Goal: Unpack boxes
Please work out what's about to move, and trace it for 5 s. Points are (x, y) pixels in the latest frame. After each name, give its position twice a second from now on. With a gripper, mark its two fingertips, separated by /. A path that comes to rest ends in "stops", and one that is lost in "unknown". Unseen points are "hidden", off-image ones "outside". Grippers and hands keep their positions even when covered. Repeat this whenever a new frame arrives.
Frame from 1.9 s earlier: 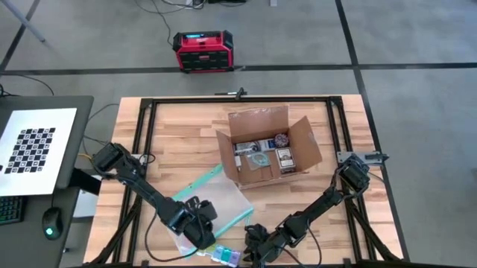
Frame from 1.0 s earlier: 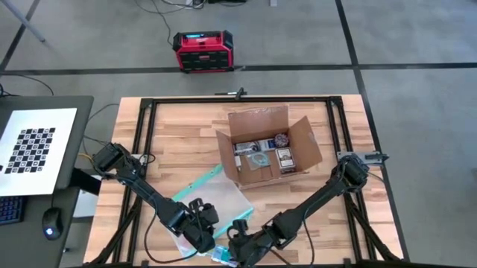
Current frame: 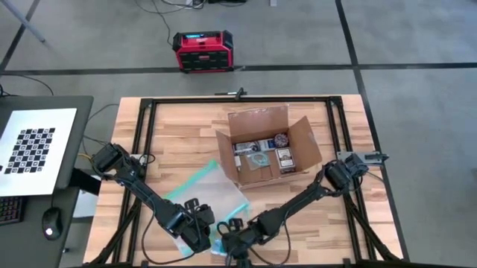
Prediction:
translucent zip pouch with teal trim: (201, 208) (189, 213) (178, 218) (171, 221) stops
rainbow pill organizer: (209, 245) (208, 240) (208, 235) (207, 232) (205, 233) (200, 232) (187, 228) (179, 225) (175, 225) (171, 225) (165, 225)
robot's left gripper: (208, 223)/(209, 228) (206, 224)/(207, 230) (200, 218)/(202, 223) (206, 212)/(207, 217) (191, 215)/(192, 220) (196, 214)/(197, 219) (180, 227)/(183, 232) (175, 230)/(178, 235) (180, 226)/(182, 231) (178, 230)/(181, 235) (191, 227)/(192, 233)
robot's right gripper: (230, 253)/(229, 246) (224, 224)/(223, 218) (226, 226)/(226, 219) (229, 224)/(229, 218) (229, 223)/(228, 217) (235, 226)/(235, 220) (209, 220)/(210, 214) (192, 217)/(193, 211) (195, 222)/(194, 216) (183, 224)/(183, 217) (208, 215)/(207, 208)

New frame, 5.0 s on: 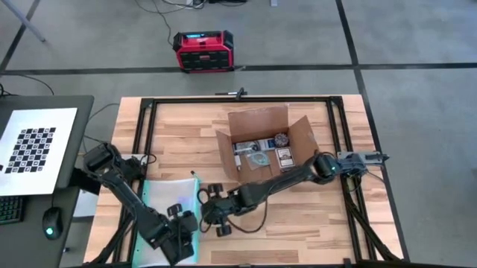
robot's left gripper: (191, 227)/(192, 233) (167, 227)/(169, 232) (192, 228)/(194, 234) (217, 175)/(219, 181) (219, 135)/(220, 140) (210, 144)/(211, 149) (214, 150)/(216, 155) (214, 155)/(215, 159) stops
robot's right gripper: (208, 215)/(207, 208) (222, 215)/(221, 208) (232, 210)/(229, 203) (273, 143)/(273, 136) (268, 137)/(270, 131) (261, 151)/(263, 142) (273, 147)/(276, 137) (263, 154)/(264, 144) (262, 153)/(263, 143) (257, 151)/(258, 142) (258, 165)/(259, 157)

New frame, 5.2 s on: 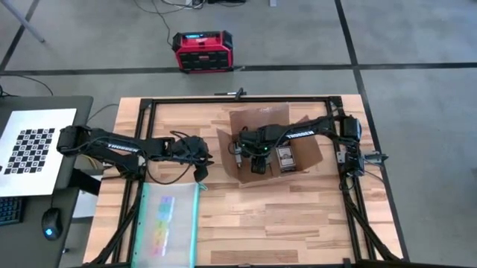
teal cable in clear bag: (259, 156) (263, 149) (268, 155) (272, 163) (278, 172) (290, 186) (301, 200) (310, 209) stops
robot's left gripper: (213, 158)/(215, 162) (214, 159)/(215, 164) (207, 174)/(208, 179) (208, 175)/(210, 180) (208, 173)/(210, 178) (209, 171)/(211, 177) (210, 172)/(211, 177) (210, 171)/(211, 177) (210, 170)/(211, 176) (210, 158)/(211, 163) (205, 141)/(207, 146)
robot's right gripper: (259, 164)/(259, 158) (258, 152)/(258, 151) (252, 160)/(252, 160) (268, 168)/(268, 168) (281, 177)/(281, 177) (290, 188)/(290, 188) (308, 206)/(308, 206) (308, 213)/(308, 213) (313, 228)/(315, 219) (276, 151)/(278, 140) (261, 134)/(264, 125)

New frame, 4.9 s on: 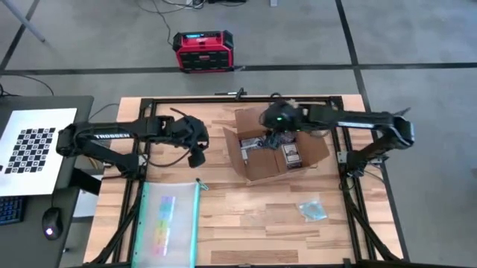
cardboard box: (274, 144) (274, 144) (273, 145) (268, 147) (265, 148) (264, 148) (264, 149) (268, 150) (268, 150) (269, 146) (269, 146)
small white bottle: (244, 156) (244, 156) (244, 156) (239, 157) (236, 159) (235, 159) (235, 159) hidden hidden hidden (256, 148)
deck of playing cards: (291, 154) (291, 154) (291, 155) (286, 157) (283, 158) (282, 158) (283, 158) (285, 159) (285, 159) (288, 153) (288, 153)
robot's left gripper: (207, 142)/(208, 147) (214, 143)/(216, 147) (215, 153)/(217, 157) (217, 152)/(219, 156) (223, 153)/(224, 157) (223, 156)/(225, 160) (223, 156)/(225, 161) (223, 156)/(225, 161) (223, 156)/(225, 160) (223, 157)/(224, 161) (219, 158)/(219, 162)
robot's right gripper: (263, 132)/(267, 122) (253, 154)/(254, 145) (247, 155)/(246, 146) (243, 160)/(240, 150) (236, 163)/(233, 154) (235, 165)/(232, 156) (236, 167)/(234, 157) (237, 165)/(234, 153) (238, 168)/(236, 157) (245, 166)/(242, 157) (260, 152)/(258, 142)

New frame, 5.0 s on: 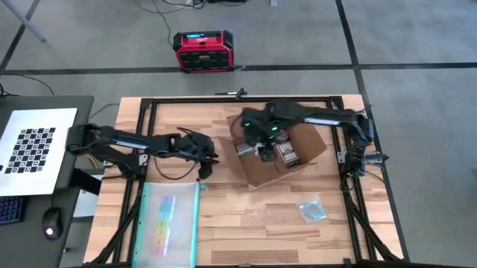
small white bottle: (256, 148) (288, 147) (292, 167) (302, 183) (316, 190) (317, 195) (319, 199) stops
robot's left gripper: (219, 158)/(219, 162) (198, 147)/(199, 151) (192, 152)/(192, 157) (187, 154)/(187, 159) stops
robot's right gripper: (260, 152)/(258, 142) (291, 152)/(293, 141) (287, 175)/(289, 165) (296, 185)/(298, 175) (313, 194)/(316, 183) (312, 199)/(315, 189) (315, 206)/(320, 193) (297, 173)/(300, 156) (259, 146)/(260, 132) (257, 154)/(257, 141) (258, 159)/(257, 147)

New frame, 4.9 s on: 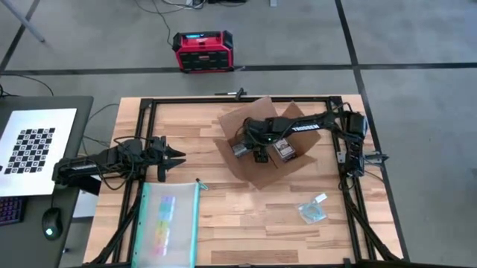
cardboard box: (267, 143) (274, 147) (277, 149) (275, 149) stops
metal tool in blister pack: (251, 144) (256, 152) (260, 153) (260, 153) (260, 157) (259, 159) (264, 156) (273, 148) (290, 161) (303, 188) (302, 203)
robot's right gripper: (257, 158)/(256, 146) (263, 166)/(262, 154) (265, 158)/(263, 146) (268, 161)/(264, 149) (269, 163)/(265, 151) (269, 165)/(266, 156) (268, 159)/(265, 150) (282, 151)/(280, 140) (308, 170)/(308, 158) (317, 205)/(316, 193) (308, 213)/(307, 201)

